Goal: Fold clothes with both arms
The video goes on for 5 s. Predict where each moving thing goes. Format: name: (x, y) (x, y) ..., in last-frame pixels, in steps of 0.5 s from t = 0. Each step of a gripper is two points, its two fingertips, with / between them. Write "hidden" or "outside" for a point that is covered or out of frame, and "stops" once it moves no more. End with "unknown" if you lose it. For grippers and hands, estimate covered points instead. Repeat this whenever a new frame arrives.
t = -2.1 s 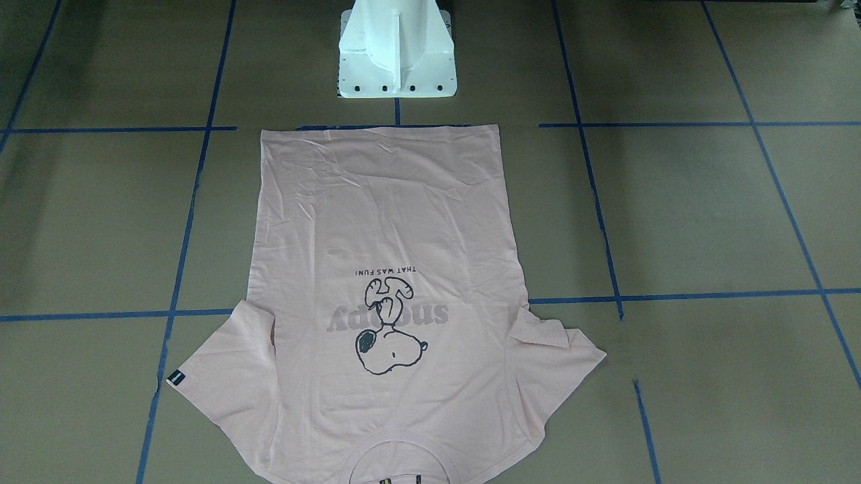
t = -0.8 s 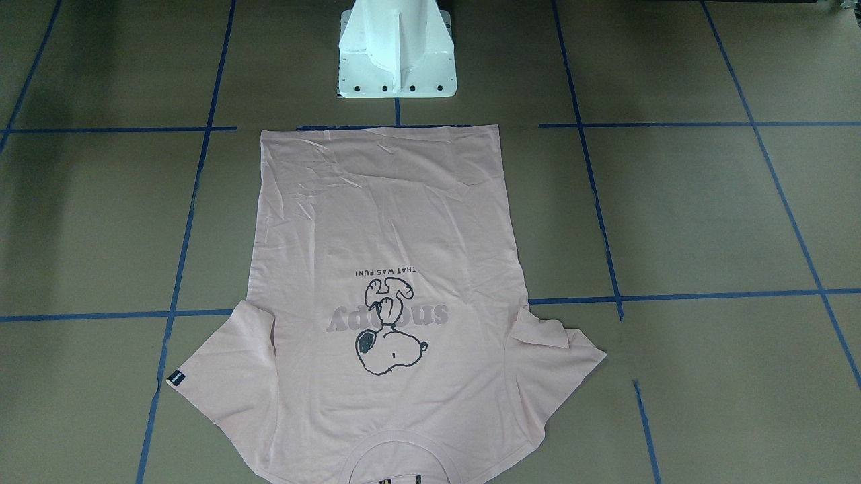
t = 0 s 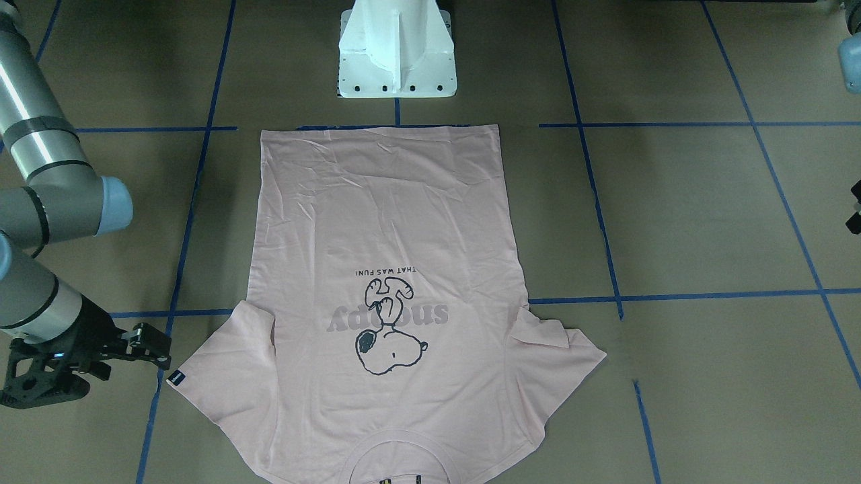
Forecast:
robot's left gripper: outside/(856, 233) outside/(847, 233) outside/(846, 233) outside/(847, 233) outside/(847, 233) outside/(847, 233) outside/(840, 229) outside/(840, 230) outside/(840, 232) outside/(838, 233) (818, 269)/(761, 260)
robot's right gripper: (165, 365)/(109, 375) (194, 370)/(142, 379) (197, 376)/(151, 382) (198, 374)/(164, 379) (193, 376)/(173, 379) (193, 379)/(188, 380) (214, 379)/(212, 380) (284, 365)/(283, 365) (322, 363)/(319, 364) (348, 353)/(303, 365) (347, 330)/(292, 338)

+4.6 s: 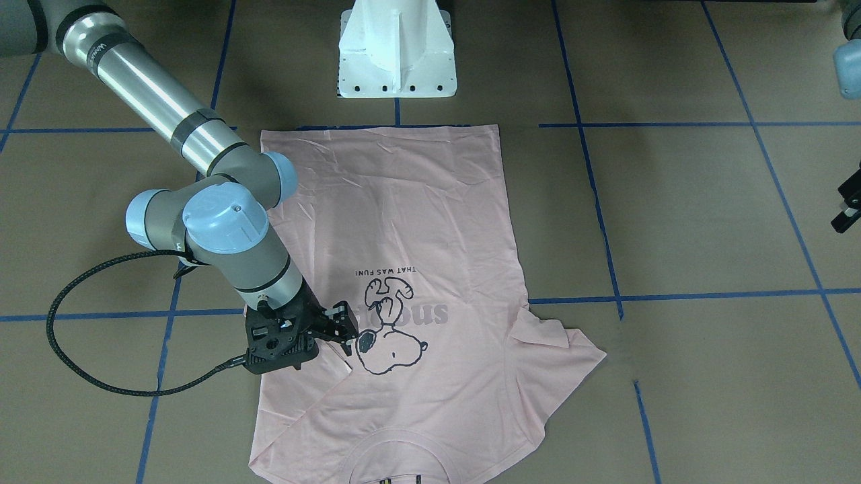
robot's left gripper: outside/(834, 236) (794, 274)/(737, 267) (687, 315)/(635, 317) (636, 349)/(591, 353) (615, 347)/(575, 350) (614, 355)/(581, 358) (598, 361)/(596, 361) (588, 370)/(587, 370) (515, 346)/(514, 346) (424, 337)/(424, 338) (427, 350)/(411, 356)
robot's right gripper: (351, 351)/(302, 363) (336, 322)/(281, 328) (258, 291)/(199, 295) (225, 291)/(166, 298) (225, 292)/(165, 298) stops

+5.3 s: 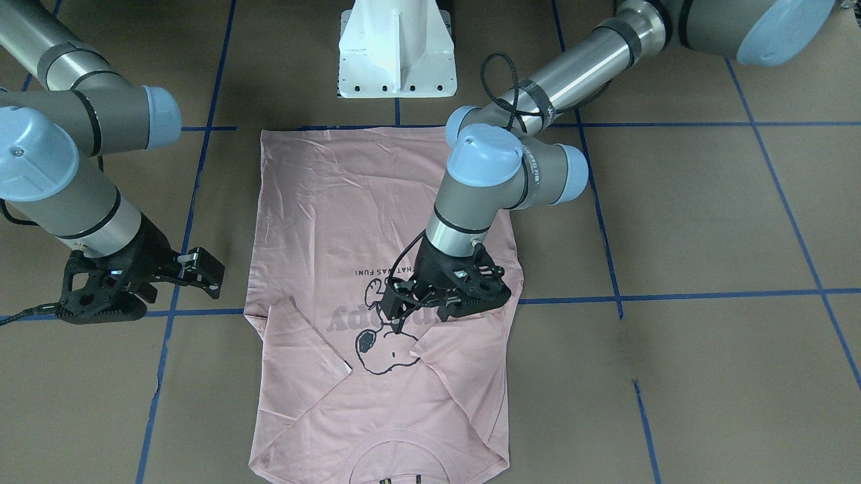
robot's left gripper: (438, 321)/(398, 330) (496, 227)/(448, 229) (537, 193)/(490, 192) (543, 190)/(496, 189) (541, 189)/(494, 188) (539, 189)/(492, 187) (539, 190)/(491, 188) (539, 191)/(492, 189) (538, 191)/(491, 189) (528, 172)/(486, 177) (501, 126)/(466, 139)
robot's right gripper: (216, 294)/(158, 298) (208, 273)/(154, 274) (254, 199)/(207, 198) (279, 150)/(236, 148) (284, 145)/(243, 142) (286, 144)/(245, 141) (286, 143)/(249, 140) (277, 144)/(261, 143) (272, 141)/(271, 141) (279, 138)/(277, 138) (283, 139)/(282, 139)

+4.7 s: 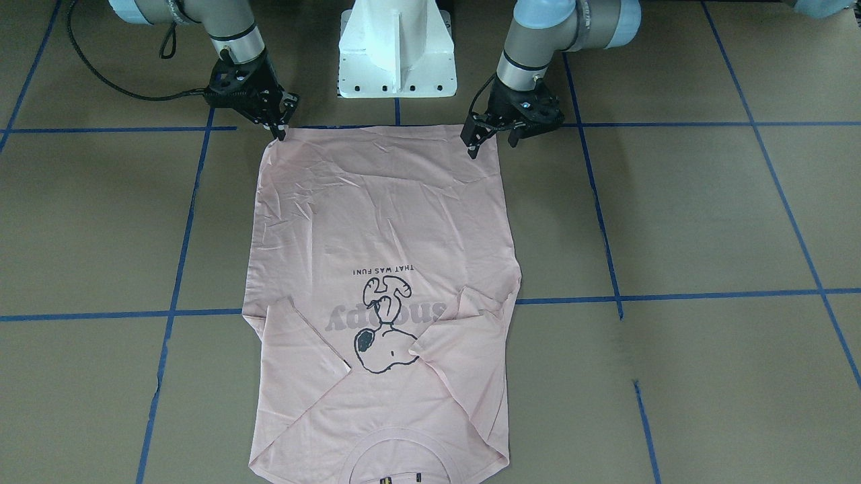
pink Snoopy T-shirt: (383, 312) (383, 312) (383, 312) (384, 311) (384, 310) (385, 309) (386, 281) (387, 252) (387, 230) (389, 236) (390, 258)
robot's left gripper: (510, 149)/(472, 159) (501, 119)/(467, 134) (504, 121)/(470, 137) (505, 123)/(472, 138) (503, 125)/(475, 138) (488, 133)/(487, 134) (486, 116)/(486, 116) (486, 69)/(485, 69) (484, 38)/(483, 38) (511, 103)/(510, 104) (537, 194)/(536, 194)
robot's right gripper: (282, 138)/(281, 138) (284, 139)/(283, 139) (285, 139)/(284, 139) (285, 138)/(284, 138) (286, 138)/(285, 138) (288, 137)/(287, 137) (284, 126)/(283, 126) (262, 81)/(261, 82) (266, 54)/(265, 55) (278, 135)/(277, 135) (266, 232)/(265, 232)

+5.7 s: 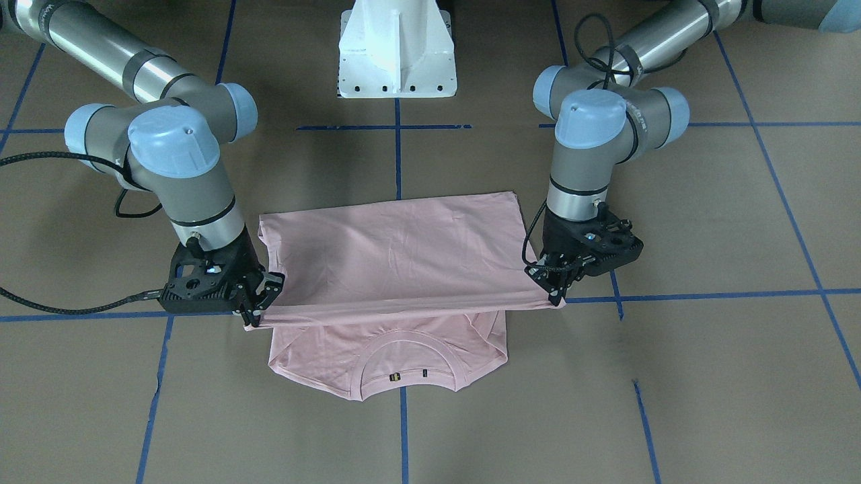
pink Snoopy T-shirt: (393, 289) (393, 291) (393, 292) (394, 293) (394, 293) (394, 293) (394, 293) (390, 291) (384, 287) (376, 281) (351, 250)
robot's left gripper: (556, 303)/(555, 304) (553, 322)/(552, 322) (539, 323)/(537, 324) (549, 317)/(523, 327) (549, 293)/(503, 308) (536, 280)/(491, 295) (528, 275)/(484, 290) (526, 274)/(482, 288) (526, 275)/(482, 289) (524, 274)/(480, 287) (516, 267)/(471, 279)
robot's right gripper: (257, 321)/(256, 321) (254, 349)/(252, 349) (262, 352)/(260, 352) (280, 339)/(252, 340) (266, 274)/(214, 276) (275, 240)/(228, 240) (292, 228)/(247, 228) (289, 228)/(252, 228) (274, 228)/(272, 228) (257, 206)/(256, 206) (235, 117)/(233, 117)

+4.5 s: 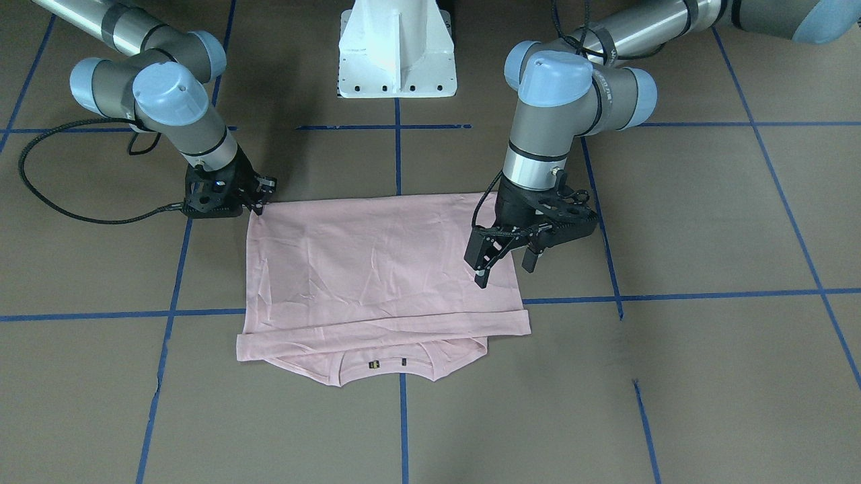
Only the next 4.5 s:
pink Snoopy T-shirt: (378, 284) (353, 252) (328, 221) (308, 196) (308, 196) (308, 196) (308, 196) (308, 196) (312, 199) (319, 204)
robot's left gripper: (525, 274)/(481, 288) (516, 268)/(472, 280) (502, 250)/(457, 260) (477, 197)/(437, 207) (466, 162)/(432, 180) (465, 167)/(432, 186) (462, 172)/(433, 189) (453, 179)/(441, 185) (446, 180)/(445, 180) (465, 206)/(465, 206)
robot's right gripper: (259, 210)/(258, 210) (235, 123)/(233, 123) (253, 70)/(242, 71) (268, 78)/(227, 82) (248, 105)/(204, 107) (242, 110)/(198, 111) stops

